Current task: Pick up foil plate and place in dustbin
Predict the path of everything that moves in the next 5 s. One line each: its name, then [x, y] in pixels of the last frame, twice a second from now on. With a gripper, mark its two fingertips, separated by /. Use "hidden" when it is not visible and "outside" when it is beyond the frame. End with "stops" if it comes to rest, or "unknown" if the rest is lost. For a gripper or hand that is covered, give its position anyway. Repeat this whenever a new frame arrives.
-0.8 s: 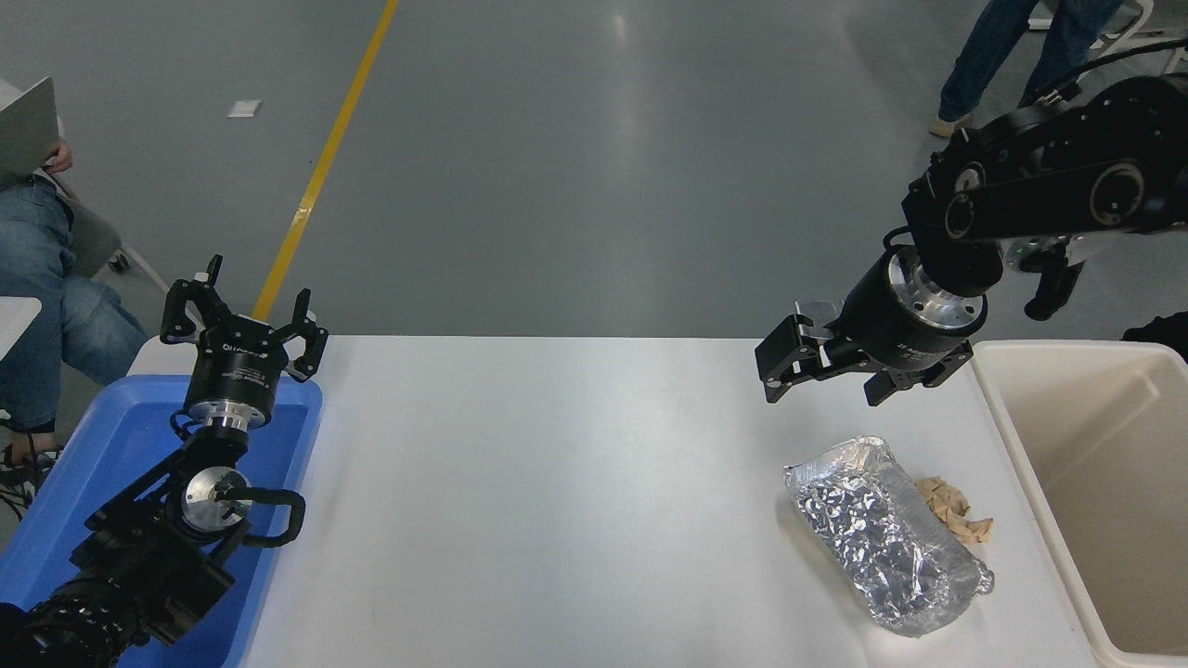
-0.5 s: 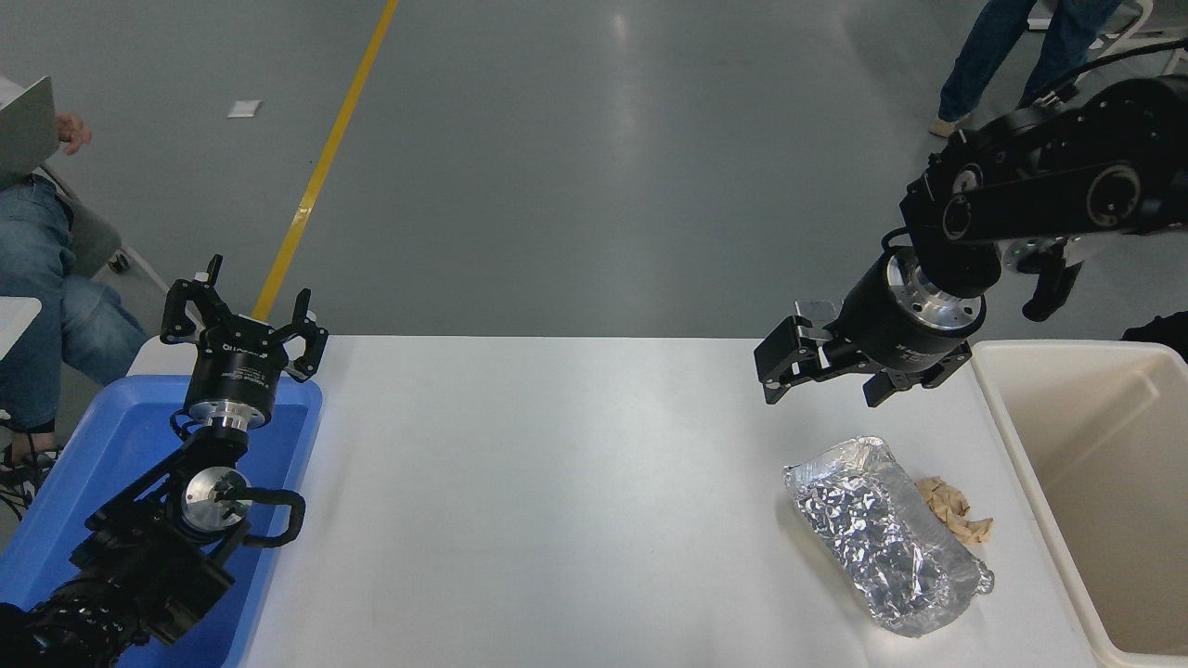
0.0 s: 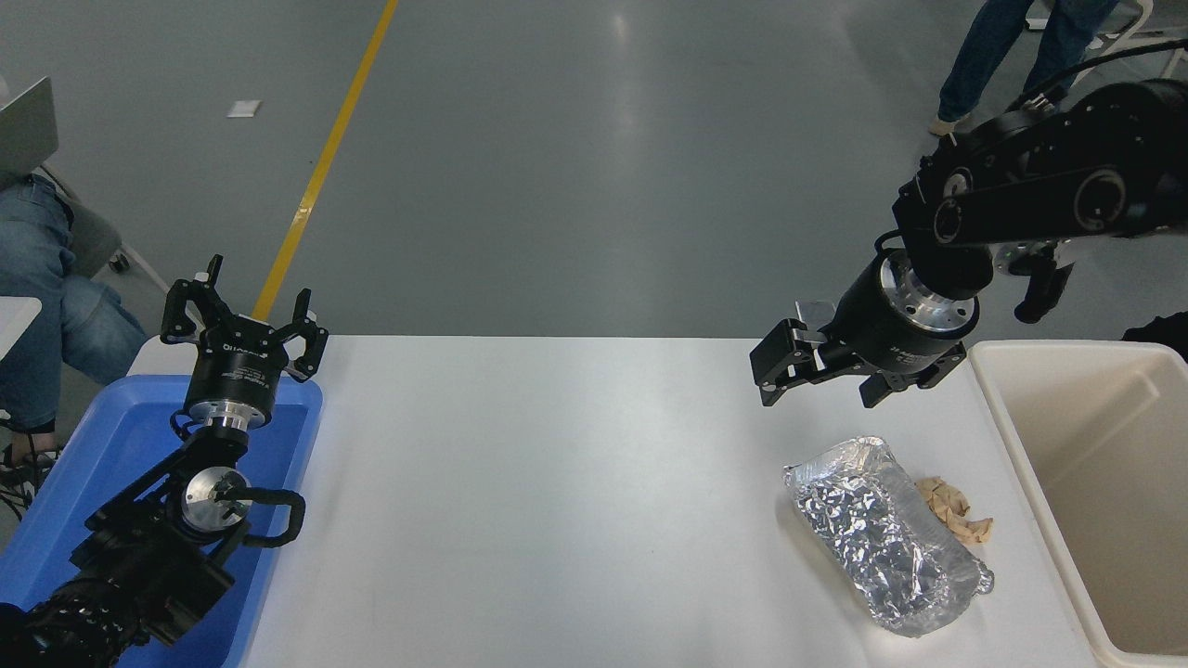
crumpled aluminum foil plate: [885, 536] [885, 536] [885, 536] [885, 536] [885, 536] [885, 536] [885, 536] [884, 537] [881, 529] [886, 474] [892, 364]
robot's right gripper: [778, 398]/[871, 399] [764, 391]/[855, 391] [755, 388]/[845, 389] [771, 405]/[859, 409] [855, 441]/[937, 435] [886, 461]/[959, 446] [890, 472]/[945, 456] [900, 479]/[909, 476] [899, 491]/[899, 491] [917, 438]/[917, 438] [934, 330]/[934, 330]

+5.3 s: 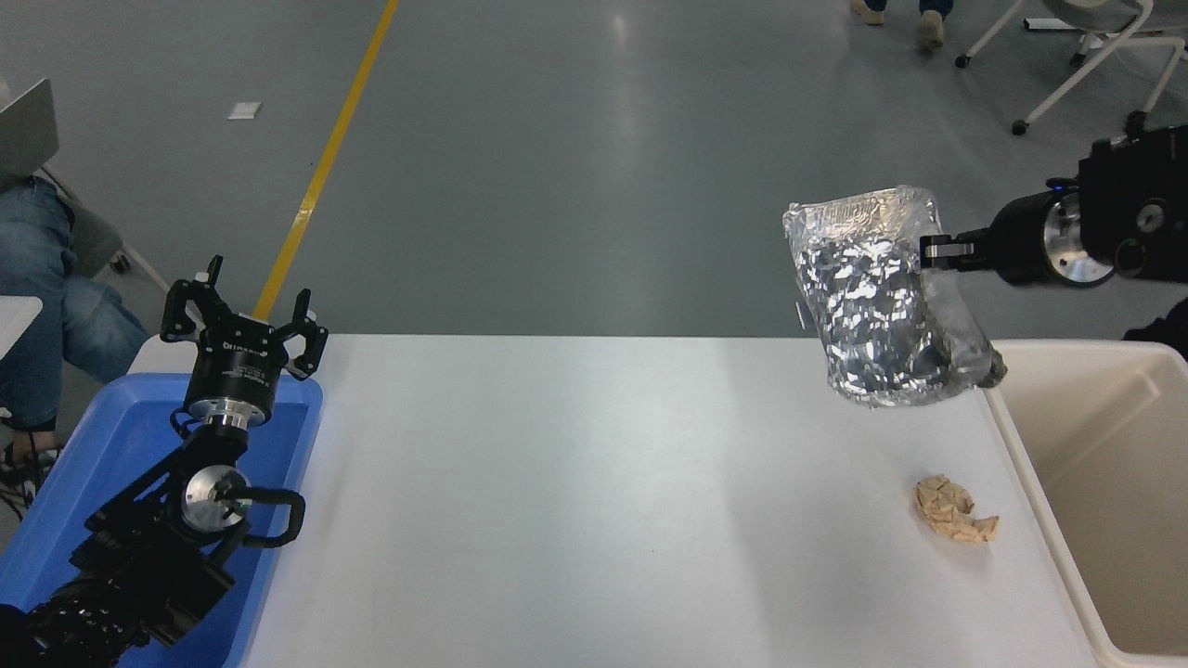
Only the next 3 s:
crumpled aluminum foil plate: [885, 297] [926, 214] [1037, 221] [1112, 325] [1151, 486] hidden hidden
robot's right gripper: [932, 253]/[932, 253] [963, 190]/[963, 190] [1093, 209]/[1093, 209] outside outside outside [1164, 300]/outside

